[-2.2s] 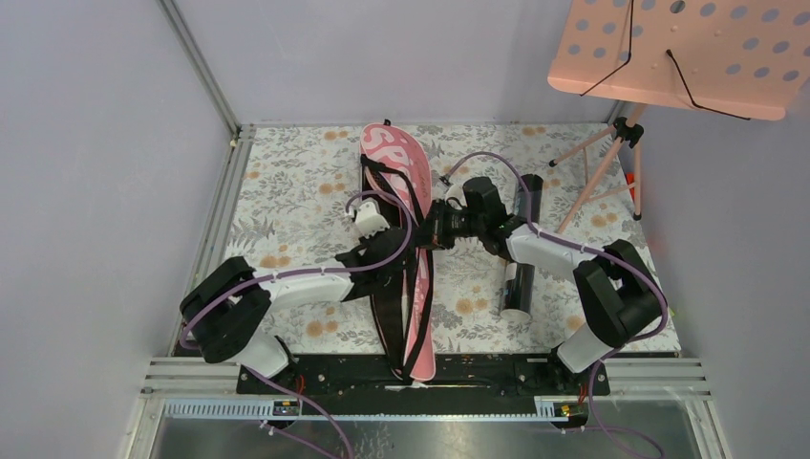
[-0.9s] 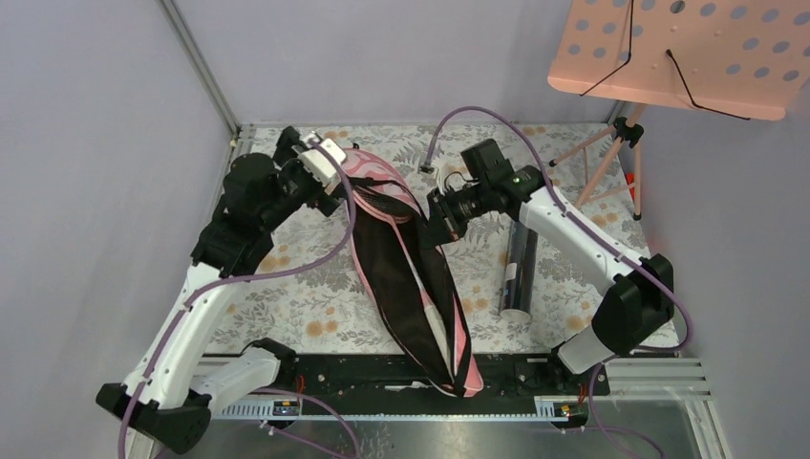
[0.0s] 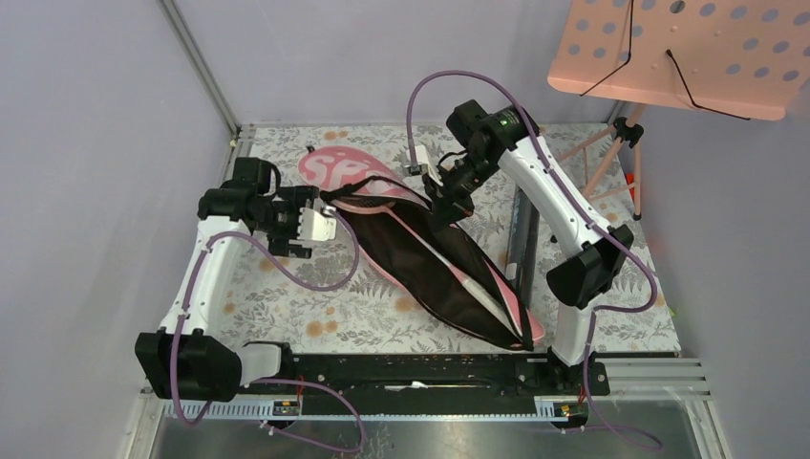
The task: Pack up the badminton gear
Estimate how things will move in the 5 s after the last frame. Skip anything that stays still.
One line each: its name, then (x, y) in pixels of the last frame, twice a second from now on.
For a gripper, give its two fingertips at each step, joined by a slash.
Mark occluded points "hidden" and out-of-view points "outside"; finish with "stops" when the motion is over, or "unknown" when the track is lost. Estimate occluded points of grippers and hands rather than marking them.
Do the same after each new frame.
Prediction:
pink racket bag: (413, 241) (403, 242) (397, 252) (390, 257) (358, 225) (340, 189) (377, 207) (393, 212) stops
pink badminton racket: (409, 232) (401, 233) (395, 249) (389, 250) (350, 214) (316, 177) hidden hidden hidden hidden hidden
robot's left gripper: (305, 205)/(301, 245) (296, 195)/(296, 236) (291, 197)/(291, 236) (282, 219)/(282, 220) (239, 191)/(240, 193) (249, 203)/(251, 204) (325, 242)/(327, 244) (337, 245)/(338, 246) (339, 248)/(340, 249) stops
robot's right gripper: (433, 230)/(433, 229) (430, 233)/(429, 233) (419, 244)/(419, 243) (424, 233)/(423, 225) (427, 171)/(458, 145) (429, 194)/(462, 173) (372, 234)/(392, 223) (365, 234)/(381, 227) (356, 234)/(372, 226) (351, 237)/(366, 229) (345, 244)/(361, 234)

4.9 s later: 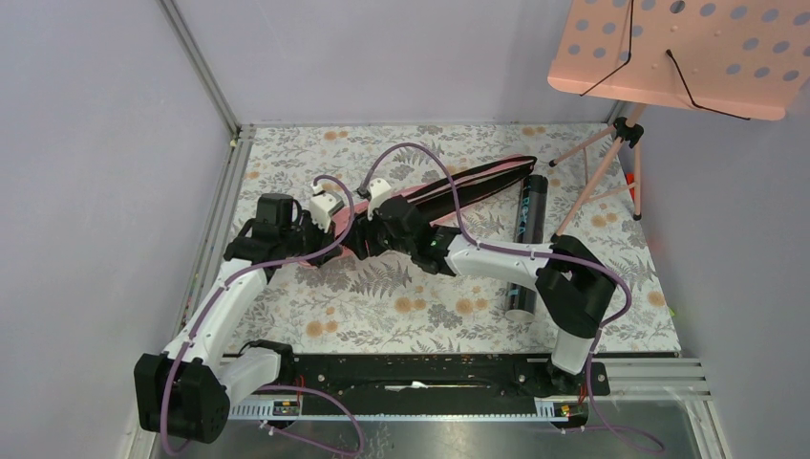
robot's left gripper: (341, 250)/(342, 251) (342, 249)/(344, 250) (340, 245)/(341, 246) (341, 243)/(342, 244) (323, 233)/(325, 234) (331, 235)/(332, 236) (337, 236)/(338, 237) (338, 232)/(339, 233) (336, 228)/(337, 229) (322, 231)/(323, 232) (327, 237)/(328, 239)
robot's right gripper: (346, 243)/(362, 233) (345, 242)/(361, 232) (342, 237)/(353, 230) (350, 233)/(353, 230) (443, 227)/(443, 227) (396, 243)/(403, 237) (348, 239)/(362, 225) (343, 225)/(356, 214) (347, 217)/(350, 215) (425, 208)/(425, 208) (404, 217)/(413, 208)

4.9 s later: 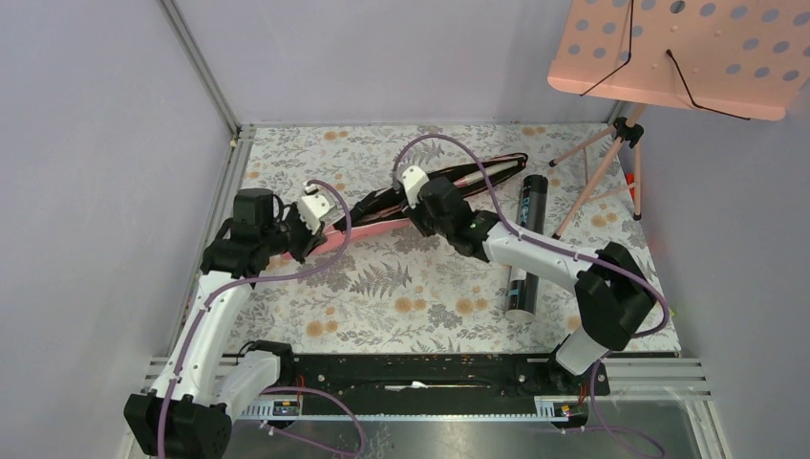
pink racket bag: (387, 210) (390, 217) (392, 217) (394, 215) (393, 215) (392, 217) (391, 219) (385, 220) (378, 222) (378, 231) (378, 240)
robot's left gripper: (326, 236)/(327, 238) (335, 244)/(336, 245) (338, 240)/(339, 241) (338, 236)/(339, 238) (337, 238)/(338, 239) (339, 240)/(340, 241) (333, 238)/(333, 240) (317, 244)/(318, 246) (300, 249)/(301, 251) (306, 257)/(306, 259) (316, 223)/(329, 266)
robot's right gripper: (414, 217)/(423, 208) (358, 230)/(371, 217) (347, 238)/(360, 225) (350, 227)/(359, 221) (355, 229)/(355, 229) (367, 232)/(367, 232) (413, 217)/(413, 217) (467, 199)/(467, 199) (523, 170)/(523, 170) (514, 166)/(515, 165) (454, 161)/(484, 139)

